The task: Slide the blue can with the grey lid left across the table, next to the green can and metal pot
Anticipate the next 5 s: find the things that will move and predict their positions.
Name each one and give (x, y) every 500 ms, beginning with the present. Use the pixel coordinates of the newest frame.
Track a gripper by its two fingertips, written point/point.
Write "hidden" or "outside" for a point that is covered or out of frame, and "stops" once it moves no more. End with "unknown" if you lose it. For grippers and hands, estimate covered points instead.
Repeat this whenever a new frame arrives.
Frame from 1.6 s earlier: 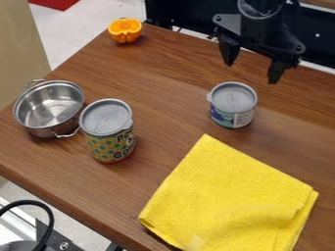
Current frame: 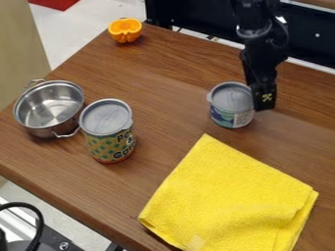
blue can with grey lid: (232, 105) (228, 108) (219, 109) (206, 108) (175, 99) (154, 95) (136, 91) (127, 91) (122, 90) stops
black robot gripper: (254, 92)/(264, 110) (263, 103)/(270, 121) (248, 108)/(253, 126) (231, 109)/(233, 128) (201, 97)/(202, 115) (180, 94)/(179, 111) (163, 92)/(161, 108) (160, 89)/(161, 106) (169, 81)/(178, 101) (202, 65)/(225, 91) (231, 59)/(262, 82)

